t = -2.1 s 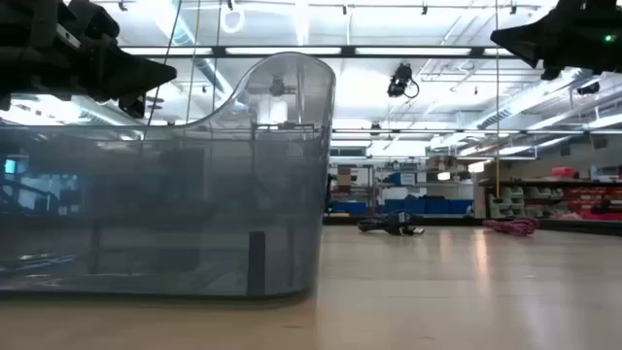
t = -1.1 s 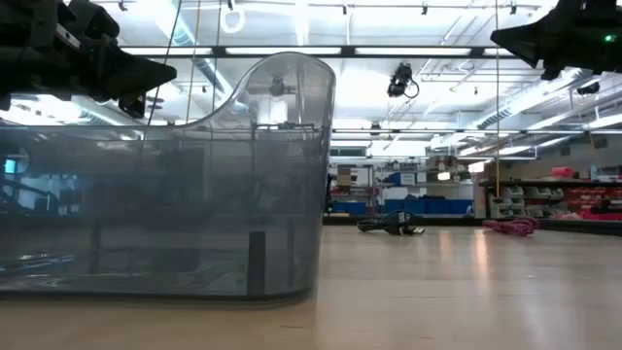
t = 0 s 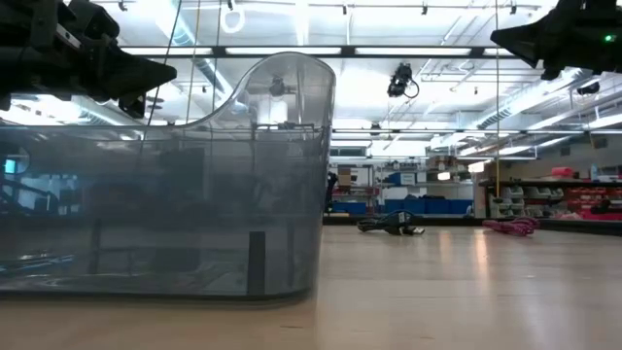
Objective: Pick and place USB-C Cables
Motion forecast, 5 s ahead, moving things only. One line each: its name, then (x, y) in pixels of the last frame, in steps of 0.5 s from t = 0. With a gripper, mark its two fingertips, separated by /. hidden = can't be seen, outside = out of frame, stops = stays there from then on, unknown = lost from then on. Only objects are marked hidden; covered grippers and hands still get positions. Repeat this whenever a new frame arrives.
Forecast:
robot's left gripper: (174, 70)/(173, 70) (174, 70)/(174, 70) (174, 70)/(174, 70) (174, 70)/(173, 70) (174, 70)/(174, 70) (174, 66)/(173, 65) (172, 56)/(172, 55) (159, 3)/outside (190, 51)/(188, 38) (209, 90)/(214, 85) (215, 107)/(220, 104)

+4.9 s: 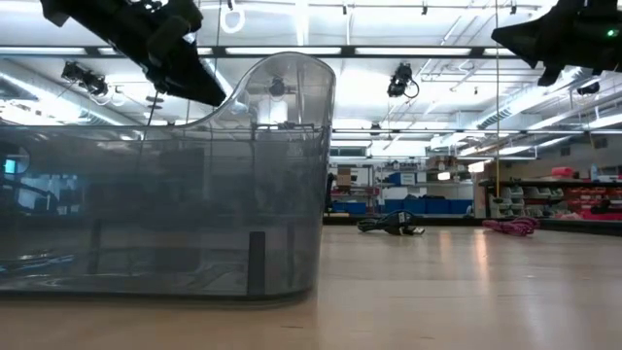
dark blue coiled cable: hidden hidden hidden hidden hidden (209, 47) (179, 96) (167, 144) (162, 189) (157, 234) (155, 243)
robot's left gripper: (219, 99)/(224, 94) (205, 157)/(211, 156) (175, 202)/(183, 204) (165, 221)/(170, 225) (191, 165)/(192, 165) (179, 62)/(176, 59) (111, 120)/(107, 117) (132, 122)/(124, 114) (138, 122)/(126, 109) (54, 99)/(28, 77) outside
robot's right gripper: (492, 33)/(492, 34) (490, 38)/(490, 39) (485, 47)/(485, 48) (481, 59)/(481, 60) (480, 61)/(480, 62) (482, 49)/(482, 51) (483, 49)/(482, 50) (483, 47)/(482, 49) (483, 47)/(482, 49) (481, 52)/(481, 53) (481, 54)/(481, 55)

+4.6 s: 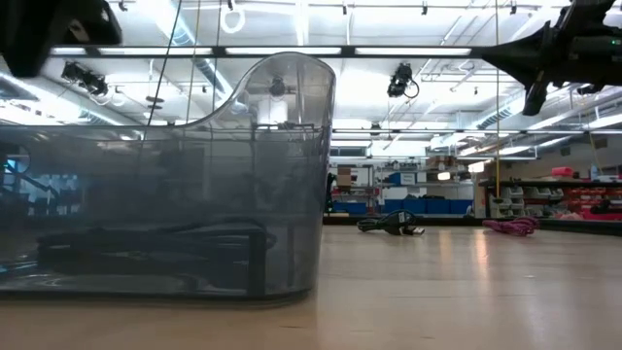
translucent gray plastic bin: (155, 199) (155, 199) (155, 199) (155, 199) (155, 199) (172, 199) (237, 199) stops
dark blue coiled cable: (155, 243) (155, 243) (155, 243) (155, 243) (155, 243) (174, 242) (246, 239) stops
teal braided cable: hidden hidden hidden hidden hidden hidden hidden (212, 52) (251, 147) (245, 230) (246, 231)
robot's left gripper: (25, 87)/outside outside outside outside outside outside (114, 19)/(109, 14) (271, 53)/(272, 48) (284, 135)/(286, 134) (264, 144)/(267, 141) outside
robot's right gripper: (481, 54)/(481, 55) (481, 54)/(481, 55) (481, 53)/(481, 54) (482, 50)/(482, 51) (483, 49)/(482, 50) (483, 48)/(482, 50) (485, 47)/(484, 49) (484, 52)/(483, 54) (482, 59)/(482, 60) (485, 56)/(484, 57) (487, 32)/(486, 34)

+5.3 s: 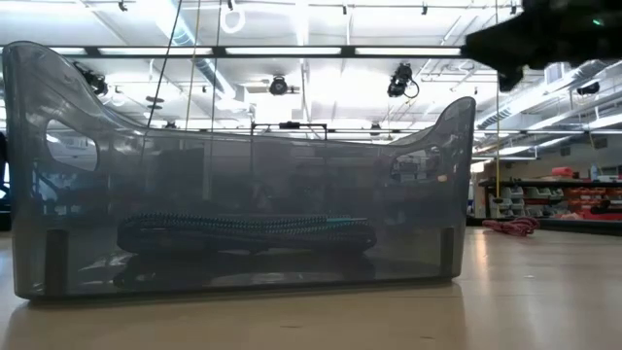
pink braided cable: (511, 227) (511, 227) (511, 227) (511, 227) (510, 220) (490, 164) (415, 48) (357, 57) (299, 66) (253, 232) (253, 232)
robot's left gripper: outside outside outside (435, 5)/outside outside outside outside outside outside outside outside
robot's right gripper: (461, 42)/(457, 51) (462, 160)/(469, 157) (500, 206)/(509, 200) (502, 218)/(518, 213) (512, 237)/(523, 232) (493, 171)/(494, 171) (442, 47)/(442, 48) (372, 49)/(371, 50) (371, 104)/(369, 105) (366, 105)/(346, 112) (417, 134)/(391, 138)

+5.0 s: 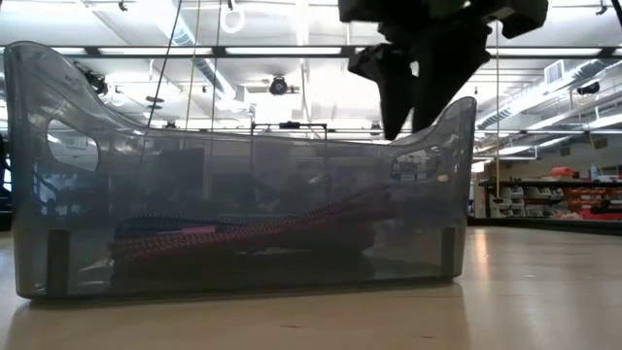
white coiled cable: hidden hidden hidden hidden hidden hidden hidden hidden (599, 181) (507, 74) (385, 29)
robot's left gripper: outside (311, 17)/(312, 17) outside outside outside outside outside outside outside outside outside
robot's right gripper: (417, 134)/(391, 138) (485, 145)/(462, 148) (539, 134)/(508, 138) outside/(615, 112) outside outside outside outside outside (471, 1)/(468, 4) outside

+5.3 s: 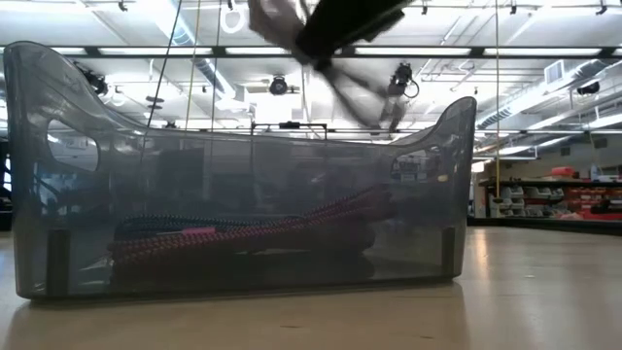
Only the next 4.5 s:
white coiled cable: (326, 56) (264, 246) stops
robot's right gripper: (307, 43)/(303, 53) (296, 33)/(300, 47) (331, 95)/(341, 97) (373, 176)/(385, 179) (379, 205)/(393, 208) (378, 215)/(394, 216) (384, 233)/(394, 233) (383, 223)/(384, 222) (328, 75)/(327, 77) outside/(315, 5)

